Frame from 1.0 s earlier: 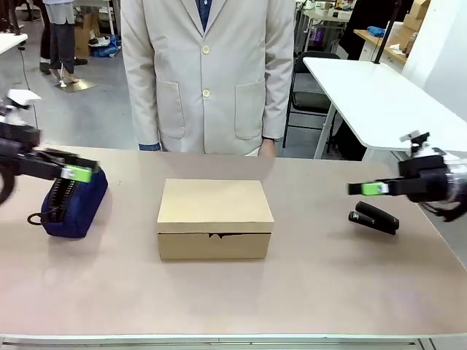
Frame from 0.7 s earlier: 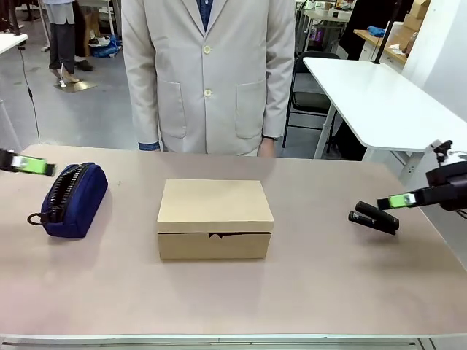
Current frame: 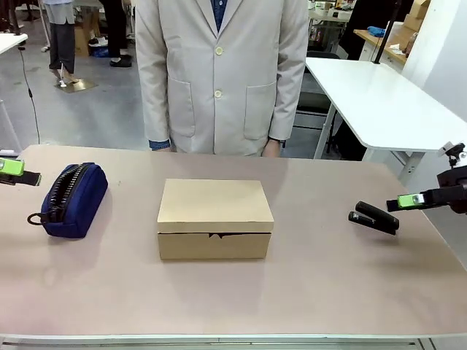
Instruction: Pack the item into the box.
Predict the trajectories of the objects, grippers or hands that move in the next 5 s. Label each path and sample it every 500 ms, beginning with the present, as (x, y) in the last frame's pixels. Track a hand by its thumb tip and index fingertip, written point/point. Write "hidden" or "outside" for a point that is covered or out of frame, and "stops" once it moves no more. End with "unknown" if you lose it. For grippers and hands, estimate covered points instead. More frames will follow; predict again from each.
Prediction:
cardboard box: (215, 219) (215, 219) (215, 219) (217, 215) (223, 199) (224, 200) (226, 202) (228, 203) stops
hand on the left: (171, 171)/(166, 181) (177, 162)/(172, 170) (180, 138)/(175, 143) (164, 162)/(167, 186) (203, 153)/(214, 169) (167, 201)/(197, 228) (177, 147)/(173, 176) (187, 160)/(186, 171) (186, 161)/(186, 172) (187, 163)/(187, 174) (186, 155)/(176, 163)
hand on the right: (261, 168)/(266, 178) (264, 160)/(268, 169) (263, 140)/(266, 145) (279, 178)/(274, 206) (253, 187)/(247, 217) (234, 139)/(222, 160) (282, 155)/(277, 188) (258, 179)/(277, 190) (257, 180)/(275, 191) (256, 181)/(274, 191) (258, 159)/(274, 173)

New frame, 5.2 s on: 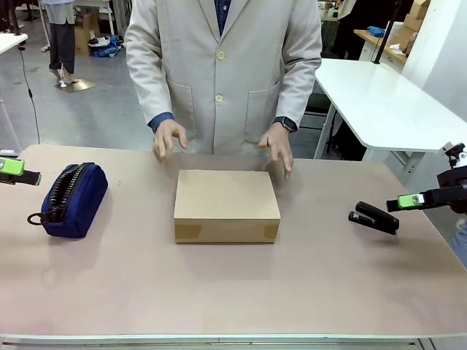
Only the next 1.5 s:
hand on the left: (185, 148)/(169, 155) (174, 149)/(168, 155) (167, 172)/(161, 181) outside
hand on the right: (260, 145)/(274, 161) (254, 144)/(259, 153) (260, 167)/(265, 177) (260, 168)/(264, 178)

